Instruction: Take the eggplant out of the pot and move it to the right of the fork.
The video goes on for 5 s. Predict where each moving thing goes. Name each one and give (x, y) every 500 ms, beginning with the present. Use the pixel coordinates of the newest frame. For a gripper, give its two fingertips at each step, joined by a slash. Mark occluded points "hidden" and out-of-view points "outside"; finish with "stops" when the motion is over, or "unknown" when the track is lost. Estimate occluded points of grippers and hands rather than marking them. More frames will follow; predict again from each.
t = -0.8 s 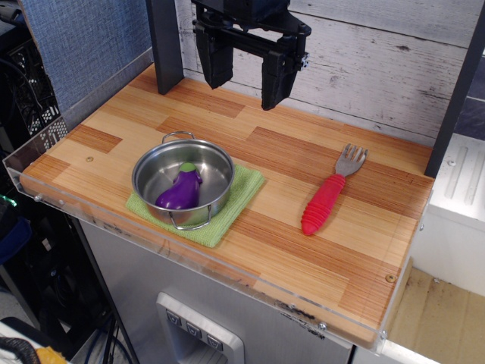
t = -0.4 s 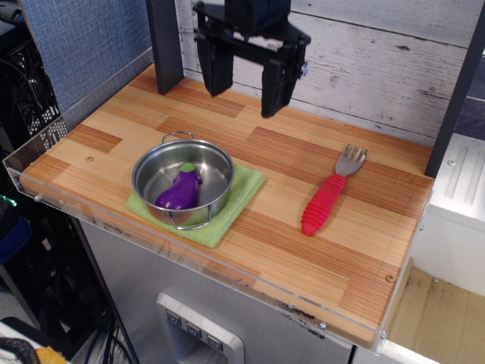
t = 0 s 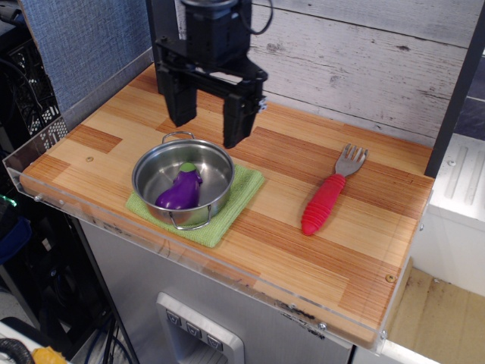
purple toy eggplant: (181, 190) (181, 190) (181, 190) (182, 191) (181, 188) (179, 177) (177, 166) (242, 137) (322, 145) (344, 180) (368, 211)
black robot gripper: (181, 124)/(232, 147) (157, 159)/(206, 184) (161, 171)/(207, 194) (164, 184)/(205, 204) (166, 187)/(204, 205) (165, 174)/(201, 191) (164, 161)/(199, 177) (230, 130)/(265, 148) (308, 138)/(347, 158) (328, 173)/(367, 194) (350, 204)/(391, 227)

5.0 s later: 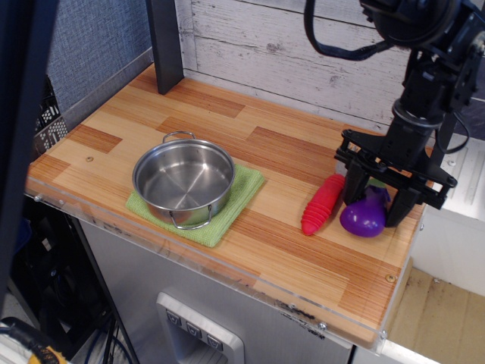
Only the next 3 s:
black robot gripper: (350, 204)/(391, 227) (353, 207)/(394, 230) (343, 202)/(395, 226) (337, 176)/(397, 200) (314, 131)/(376, 155) (286, 86)/(348, 109) (270, 59)/(331, 81)

